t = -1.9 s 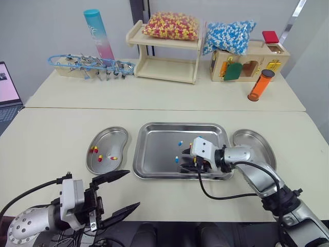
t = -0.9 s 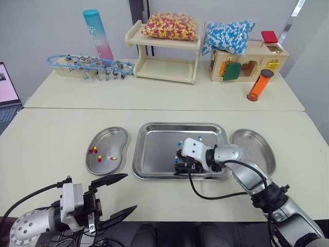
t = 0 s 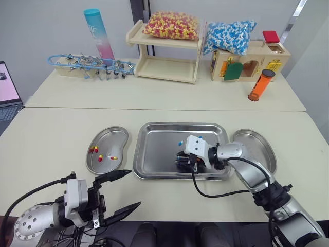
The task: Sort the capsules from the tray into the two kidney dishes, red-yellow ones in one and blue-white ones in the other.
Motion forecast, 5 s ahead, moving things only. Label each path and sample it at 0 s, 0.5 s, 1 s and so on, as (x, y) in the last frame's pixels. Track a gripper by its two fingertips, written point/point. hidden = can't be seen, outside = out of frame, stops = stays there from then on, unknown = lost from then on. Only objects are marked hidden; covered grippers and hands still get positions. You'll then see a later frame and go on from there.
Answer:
blue-white capsule: (178, 158) (213, 152) (276, 166) (276, 156) (264, 153) (261, 158) (258, 163) stops
left gripper: (132, 170)/(141, 202) (147, 157)/(154, 189) (159, 153)/(166, 185) (166, 143)/(173, 173) (167, 148)/(173, 179) (164, 147)/(172, 177) (162, 147)/(171, 176) (150, 159)/(160, 186) (145, 170)/(156, 197) (144, 172)/(156, 199) (146, 167)/(158, 193)
right gripper: (176, 154)/(175, 161) (211, 148)/(209, 154) (273, 162)/(270, 168) (273, 153)/(271, 158) (261, 150)/(258, 155) (266, 143)/(259, 154) (271, 136)/(261, 154) (309, 147)/(293, 162) (326, 146)/(307, 163) (271, 143)/(265, 168) (222, 133)/(221, 159)

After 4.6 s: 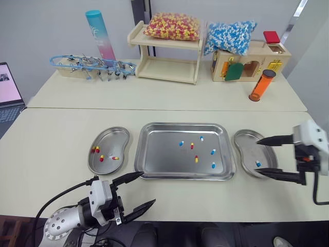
blue-white capsule: (258, 163) (258, 163) hidden hidden hidden hidden (258, 163) (258, 163) (250, 163) (244, 163) (244, 164)
blue-white capsule: (180, 143) (180, 143) (180, 143) (180, 143) (179, 142) (185, 142) (244, 152) (267, 156) stops
left gripper: (144, 172)/(156, 199) (146, 165)/(159, 191) (148, 164)/(160, 190) (148, 164)/(161, 190) (149, 165)/(161, 191) (150, 162)/(162, 188) (166, 163)/(173, 195) (168, 161)/(175, 193) (166, 160)/(173, 190) (153, 159)/(164, 184) (74, 149)/(99, 159)
right gripper: (256, 143)/(254, 170) (214, 131)/(213, 156) (193, 133)/(193, 152) (179, 136)/(178, 150) (179, 139)/(178, 144) (185, 139)/(184, 143) (244, 151)/(243, 154) (267, 155)/(265, 158) (272, 152)/(263, 164) (275, 156)/(264, 178) (280, 161)/(270, 184)

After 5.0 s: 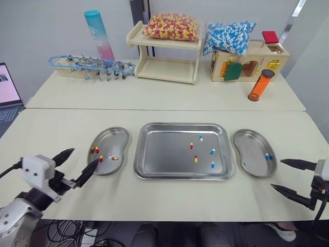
left gripper: (74, 149)/(99, 159) (37, 181)/(63, 185) (68, 170)/(90, 181) (99, 159)/(116, 176) (133, 153)/(146, 172) (173, 154)/(179, 168) (184, 154)/(192, 168) (190, 154)/(197, 167) (195, 153)/(202, 166) (196, 152)/(203, 165) (195, 156)/(200, 167)
right gripper: (280, 161)/(270, 184) (277, 155)/(268, 178) (268, 155)/(261, 179) (259, 154)/(253, 181) (251, 155)/(246, 182) (245, 157)/(240, 184) (245, 157)/(239, 184) (244, 158)/(238, 184) (242, 158)/(236, 184) stops

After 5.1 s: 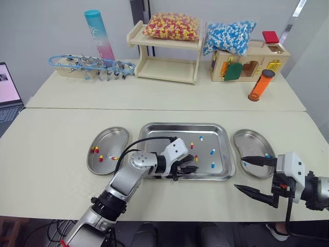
red-yellow capsule: (195, 159) (195, 159) (196, 159) (198, 160) hidden hidden hidden hidden (102, 143) stops
left gripper: (195, 157)/(199, 168) (195, 153)/(200, 166) (197, 153)/(201, 163) (198, 156)/(199, 160) (192, 153)/(193, 156) (150, 147)/(151, 150) (111, 146)/(113, 147) (89, 144)/(99, 147) (70, 141)/(90, 147) (46, 152)/(71, 158) (33, 164)/(60, 169)
right gripper: (240, 158)/(234, 184) (240, 159)/(234, 185) (240, 160)/(233, 186) (240, 159)/(233, 185) (239, 156)/(232, 182) (225, 149)/(222, 178) (212, 146)/(213, 176) (215, 146)/(216, 176) (222, 148)/(221, 176) (260, 151)/(253, 176) (279, 152)/(273, 175)

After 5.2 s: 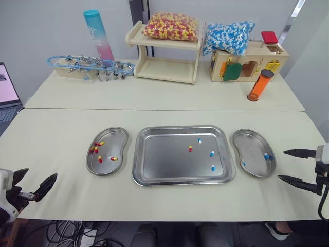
red-yellow capsule: (191, 149) (191, 149) (191, 149) (191, 149) (191, 149) (191, 149) hidden hidden hidden (112, 149) (112, 150)
left gripper: (29, 168)/(57, 173) (51, 153)/(76, 164) (109, 135)/(125, 153) (147, 132)/(159, 150) (165, 136)/(176, 152) (183, 140)/(192, 154) (183, 138)/(190, 148) (172, 132)/(176, 138) (156, 129)/(158, 131) (119, 137)/(124, 140) (84, 138)/(94, 143)
right gripper: (283, 152)/(277, 175) (278, 153)/(273, 176) (263, 149)/(259, 174) (251, 147)/(247, 174) (245, 149)/(241, 176) (240, 151)/(235, 178) (236, 150)/(231, 179) (232, 149)/(228, 178) (227, 147)/(224, 177) (213, 146)/(214, 178) (215, 143)/(216, 175)

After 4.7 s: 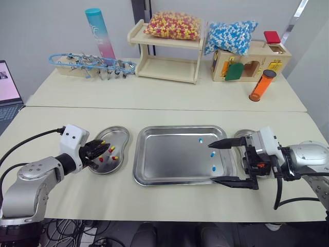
left gripper: (104, 140)/(110, 144) (70, 137)/(83, 142) (42, 150)/(62, 157) (35, 169)/(57, 178) (46, 177)/(67, 188) (79, 174)/(94, 194) (117, 169)/(124, 200) (140, 174)/(145, 209) (144, 170)/(149, 207) (148, 163)/(155, 198) (154, 157)/(160, 191)
right gripper: (208, 146)/(210, 179) (220, 142)/(220, 172) (258, 143)/(254, 169) (286, 151)/(281, 176) (288, 153)/(284, 177) (280, 150)/(276, 174) (270, 146)/(266, 172) (234, 155)/(230, 173) (218, 160)/(213, 173) (213, 164)/(209, 170) (207, 164)/(205, 167)

